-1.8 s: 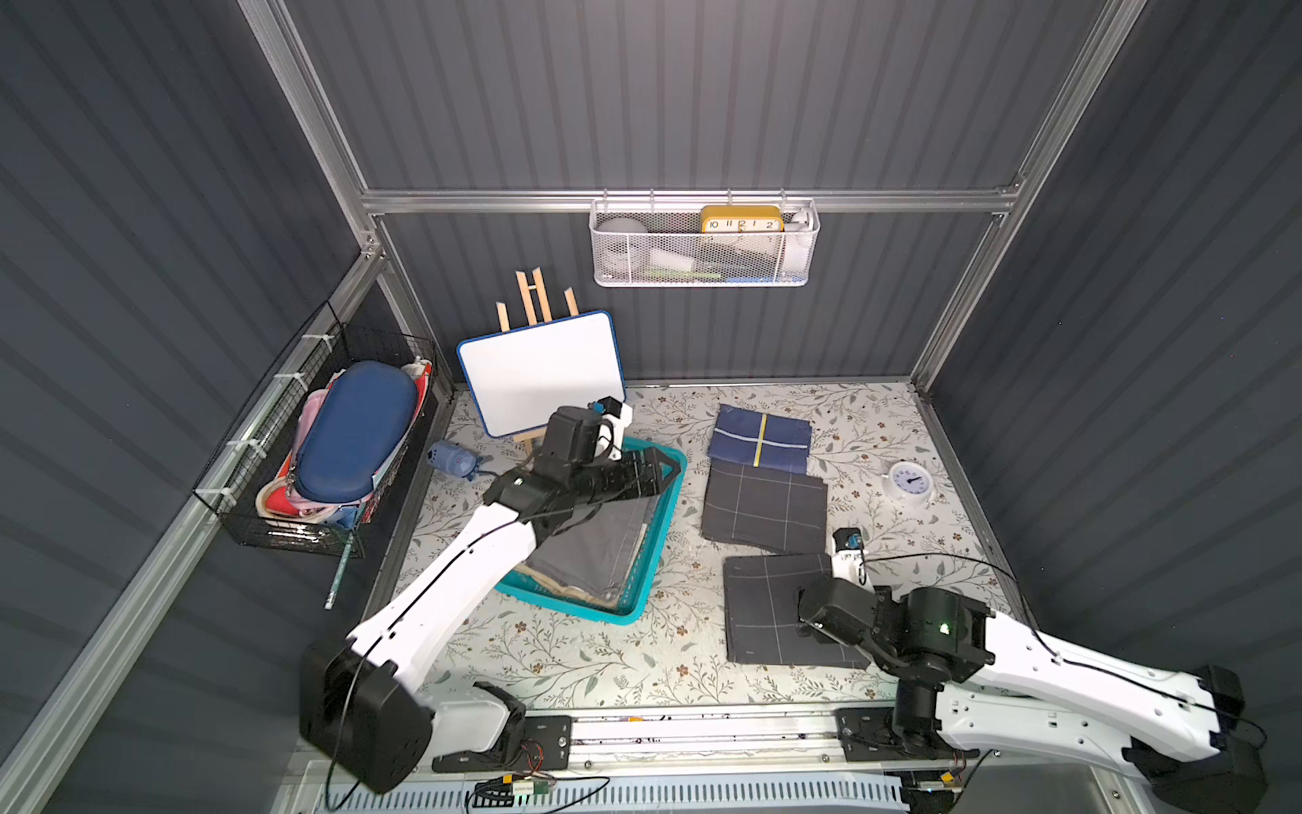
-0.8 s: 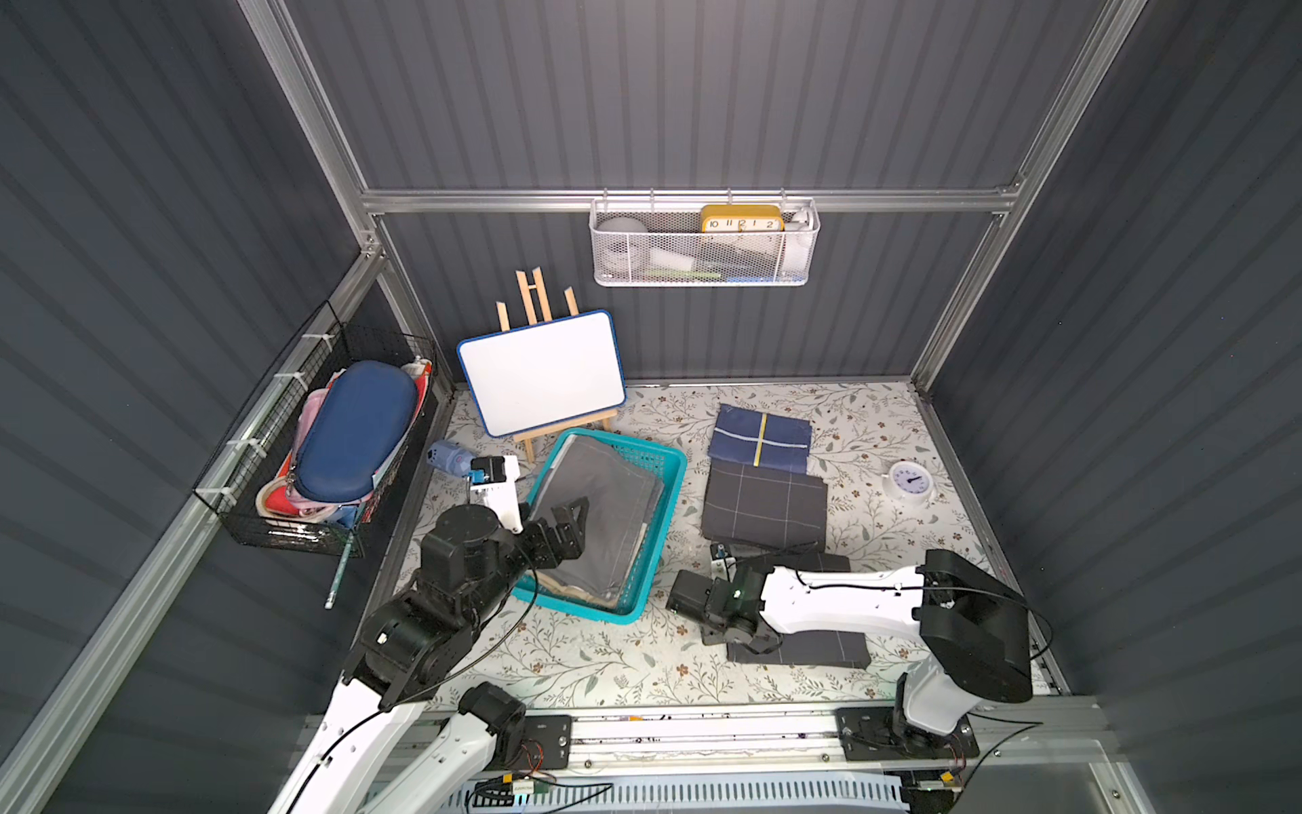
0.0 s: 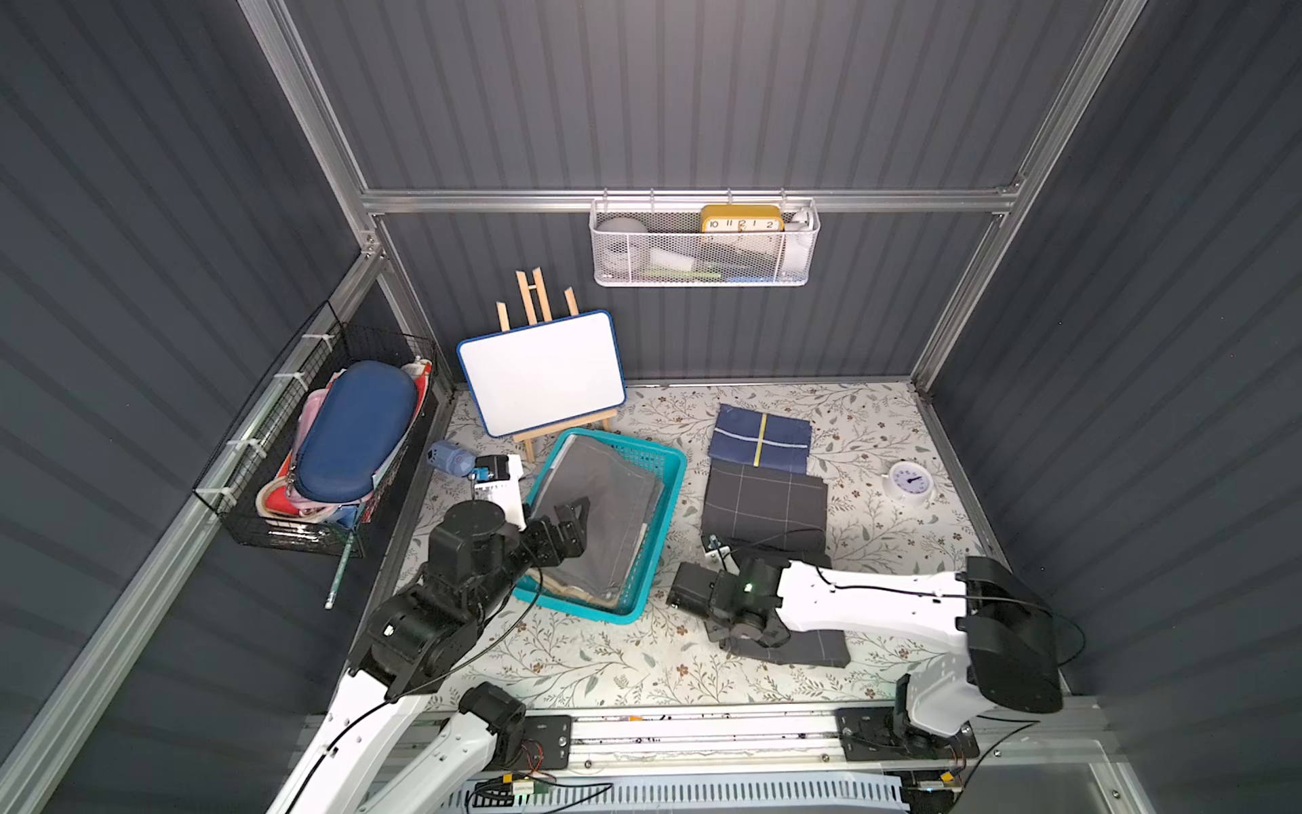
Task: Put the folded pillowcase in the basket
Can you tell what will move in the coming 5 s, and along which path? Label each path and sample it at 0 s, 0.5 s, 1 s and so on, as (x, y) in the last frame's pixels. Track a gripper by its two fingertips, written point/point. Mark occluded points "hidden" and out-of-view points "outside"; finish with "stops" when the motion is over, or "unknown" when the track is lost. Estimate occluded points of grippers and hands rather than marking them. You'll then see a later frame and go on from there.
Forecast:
dark grey checked pillowcase: (775, 606) (736, 586) (718, 579) (705, 575) (692, 572) (686, 580) (706, 543) (686, 495) (726, 525) (729, 539) (726, 528)
robot's left gripper: (530, 506)/(585, 501) (590, 523)/(638, 512) (633, 537)/(666, 515) (646, 554)/(671, 523) (650, 568)/(674, 532) (660, 574)/(669, 561) (679, 506)/(679, 505) (696, 463)/(697, 463) (719, 489)/(719, 489) (721, 506)/(722, 505) (710, 519)/(710, 518)
robot's right gripper: (729, 605)/(730, 605) (739, 568)/(741, 567) (735, 550)/(736, 548) (726, 543)/(728, 542) (703, 568)/(705, 567) (692, 590)/(694, 588) (716, 592)/(765, 569) (780, 553)/(802, 576) (750, 546)/(751, 578) (750, 546)/(746, 578) (748, 552)/(748, 558)

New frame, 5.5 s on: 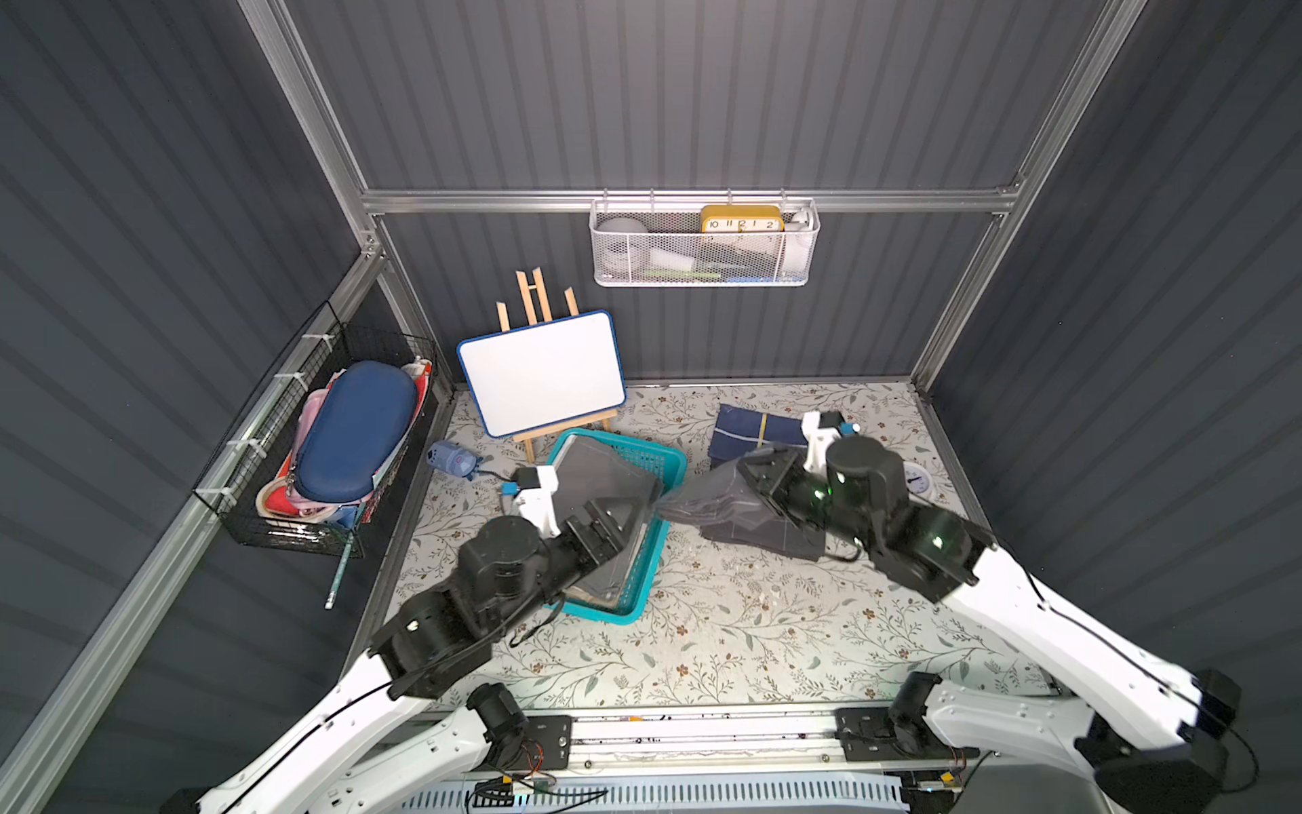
dark grey checked pillowcase: (718, 497) (612, 499) (558, 503) (553, 511) (594, 528) (604, 524) (598, 519) (588, 510) (592, 503) stops
robot's left gripper: (605, 522)/(636, 500) (456, 525)/(485, 498) (424, 535)/(455, 507) (427, 535)/(460, 508) (441, 533)/(478, 505) (448, 531)/(485, 504) (450, 530)/(488, 503) (433, 533)/(466, 507) (432, 533)/(465, 507) (435, 530)/(470, 503) (517, 481)/(572, 463)
robot's right gripper: (738, 464)/(740, 466) (614, 438)/(617, 439) (537, 461)/(539, 461) (555, 472)/(557, 473) (630, 509)/(633, 509) (632, 504)/(635, 503) (631, 494)/(633, 491) (565, 502)/(567, 498) (620, 492)/(623, 489) (623, 493)/(646, 471) (676, 451)/(716, 424)

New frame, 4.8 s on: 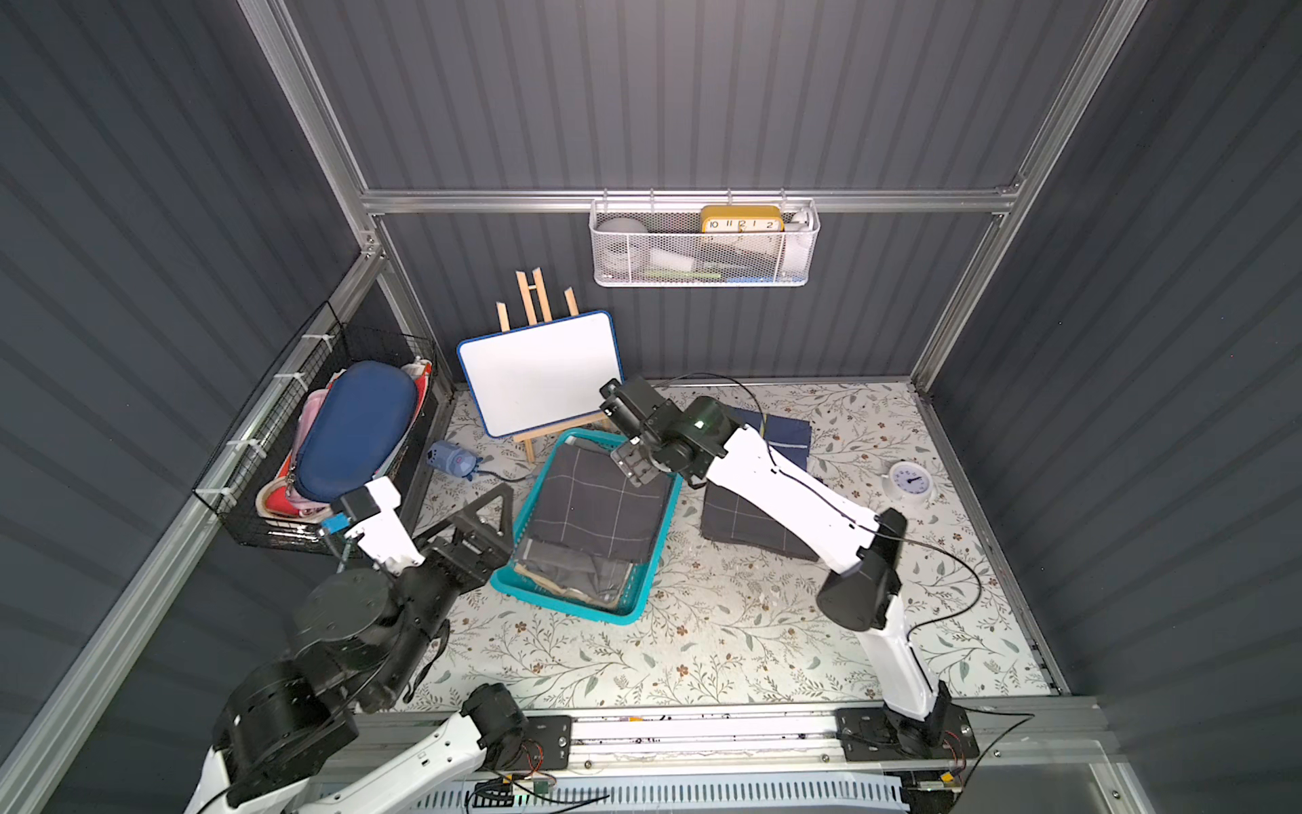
dark grey checked pillowcase: (765, 507) (765, 507) (765, 507) (765, 507) (773, 521) (780, 536) (784, 541) (779, 541) (769, 544) stops
robot's left gripper: (463, 511)/(507, 487) (627, 460)/(685, 457) (677, 488)/(730, 494) (643, 485)/(697, 490) (645, 476)/(698, 482) (723, 456)/(768, 473) (744, 491)/(782, 509) (732, 507)/(771, 526) (724, 552)/(766, 568) (722, 506)/(765, 511) (736, 528)/(757, 532)
robot's right gripper: (632, 459)/(665, 430) (777, 468)/(824, 458) (783, 533)/(824, 537) (732, 519)/(766, 520) (757, 568)/(793, 567) (799, 578)/(836, 590) (805, 591)/(841, 610) (806, 574)/(839, 592) (807, 548)/(839, 563) (804, 560)/(835, 577) (792, 565)/(819, 582)

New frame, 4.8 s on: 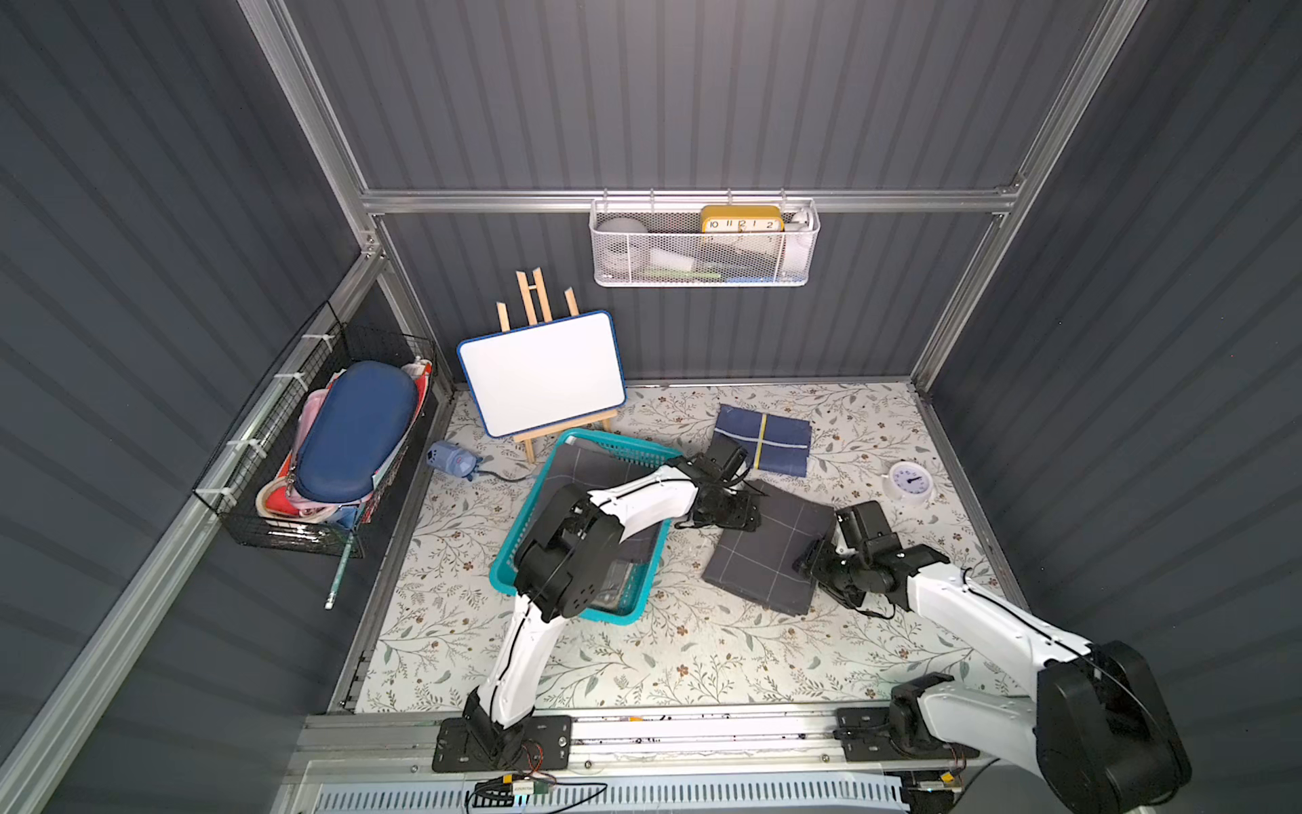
dark grey checked pillowcase: (771, 547) (757, 534) (742, 518) (705, 488) (635, 497) (606, 512) (596, 524) stops
navy striped pillowcase: (761, 440) (761, 440) (761, 440) (761, 440) (761, 440) (761, 440) (761, 440) (761, 440) (760, 440) (760, 447) (767, 472)
robot's left gripper: (726, 519)/(759, 524) (745, 537)/(749, 537) (746, 481)/(746, 481) (687, 447)/(687, 447) (634, 457)/(634, 457) (591, 481)/(591, 481) (554, 507)/(572, 510) (520, 491)/(556, 489) (545, 464)/(598, 460) (555, 462)/(606, 461) (566, 467)/(614, 466)
robot's right gripper: (796, 566)/(822, 583) (787, 560)/(815, 578) (795, 545)/(834, 565) (804, 548)/(844, 568) (806, 552)/(847, 572) (806, 554)/(847, 574) (805, 554)/(846, 574) (783, 505)/(825, 523) (744, 444)/(783, 450) (747, 455)/(785, 455) (760, 498)/(798, 500)

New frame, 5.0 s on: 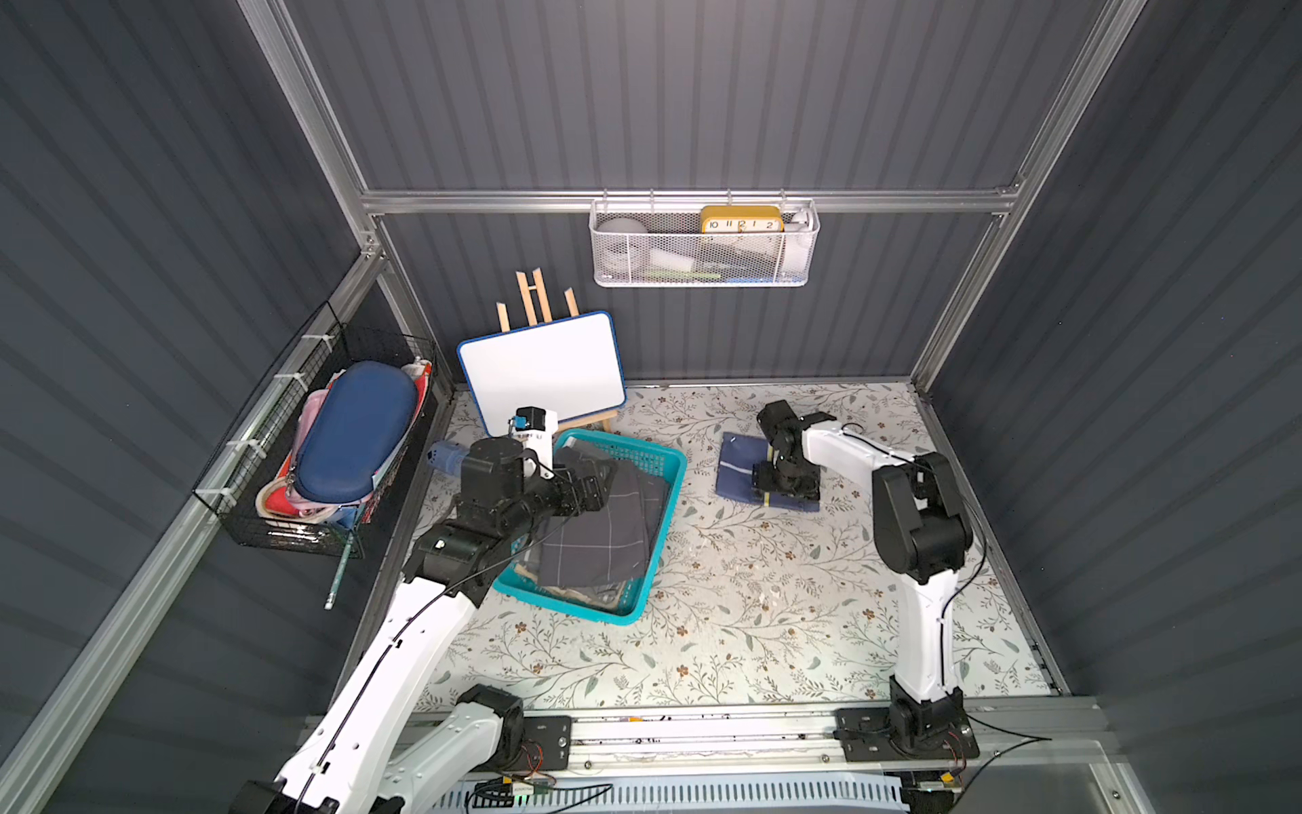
navy striped pillowcase: (767, 472) (763, 509) (768, 511) (767, 522) (764, 539) (763, 537) (740, 513) (655, 493) (617, 498) (600, 511) (587, 509)
robot's left gripper: (566, 467)/(614, 466) (624, 505)/(668, 505) (703, 547)/(751, 551) (709, 551)/(756, 550) (722, 551)/(759, 548) (736, 542)/(748, 541) (726, 507)/(726, 507) (642, 476)/(642, 476) (591, 496)/(591, 496) (595, 503)/(595, 503) (533, 510)/(567, 507)
robot's right gripper: (760, 498)/(798, 500) (739, 541)/(780, 543) (769, 469)/(807, 475) (776, 510)/(810, 517) (776, 537)/(807, 549) (770, 541)/(798, 552) (790, 534)/(825, 547) (799, 543)/(835, 557) (801, 551)/(838, 565) stops

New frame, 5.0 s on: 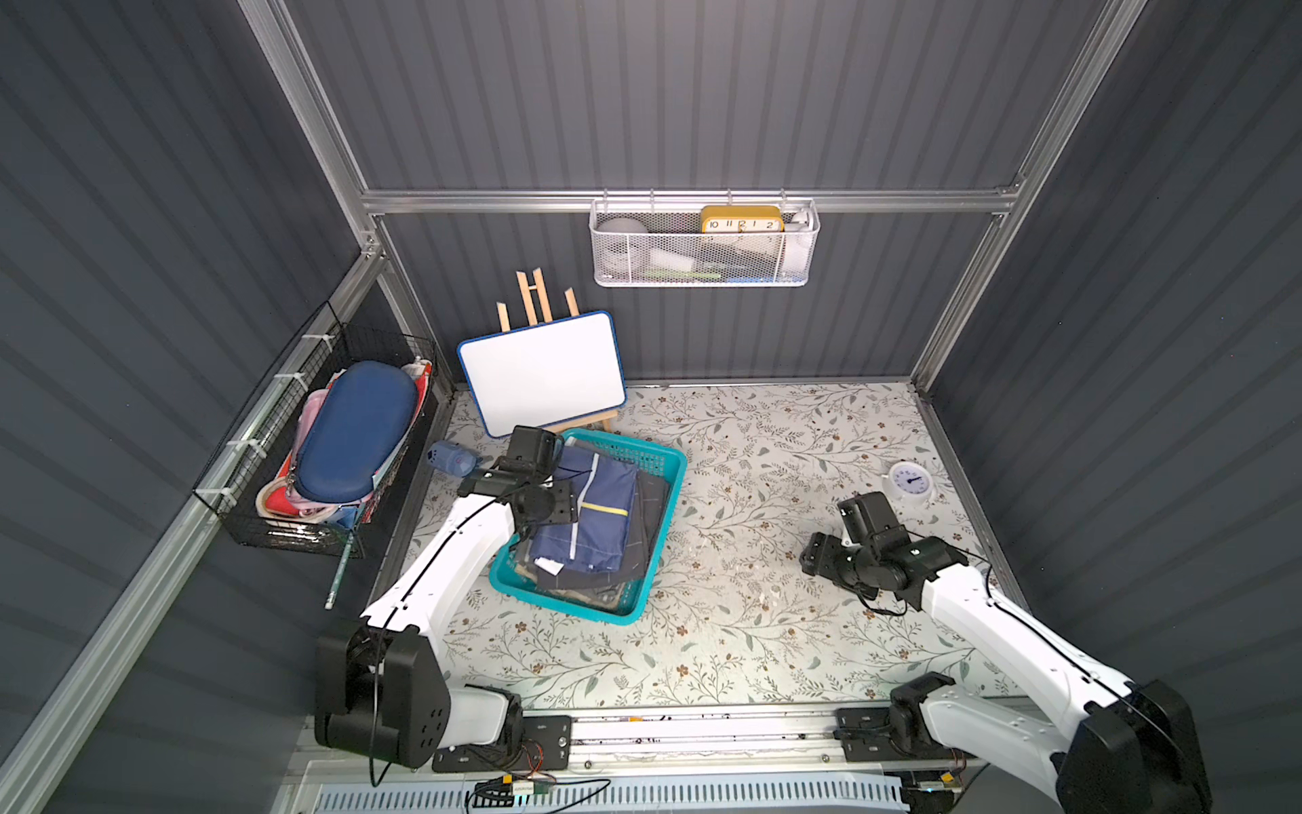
dark grey checked pillowcase: (598, 503) (598, 503) (598, 503) (598, 503) (598, 503) (598, 503) (606, 504) (626, 507) (645, 511) stops
dark grey checked pillowcase: (592, 521) (592, 521) (592, 521) (592, 521) (592, 521) (592, 521) (601, 524) (625, 525) (647, 525) stops
navy striped pillowcase: (586, 509) (585, 513) (584, 517) (585, 515) (586, 514) (586, 513) (595, 514) (617, 516) (637, 517) stops
teal plastic basket: (590, 525) (590, 525) (590, 525) (590, 525) (590, 525) (590, 525) (599, 525) (624, 525) (647, 525) stops
robot's left gripper: (532, 508)/(568, 505) (560, 465)/(595, 463) (559, 495)/(588, 490) (561, 489)/(595, 484) (516, 486)/(568, 481) (467, 502)/(518, 486) (463, 527)/(507, 504) (515, 512)/(561, 503) (511, 523)/(557, 520) (527, 494)/(571, 501) (526, 493)/(571, 500)
robot's right gripper: (803, 558)/(840, 572) (803, 558)/(840, 572) (805, 565)/(842, 578) (809, 562)/(847, 576) (848, 498)/(902, 511) (861, 501)/(917, 515) (859, 509)/(915, 522) (856, 509)/(912, 522) (858, 509)/(912, 519) (839, 488)/(887, 492) (833, 484)/(880, 487)

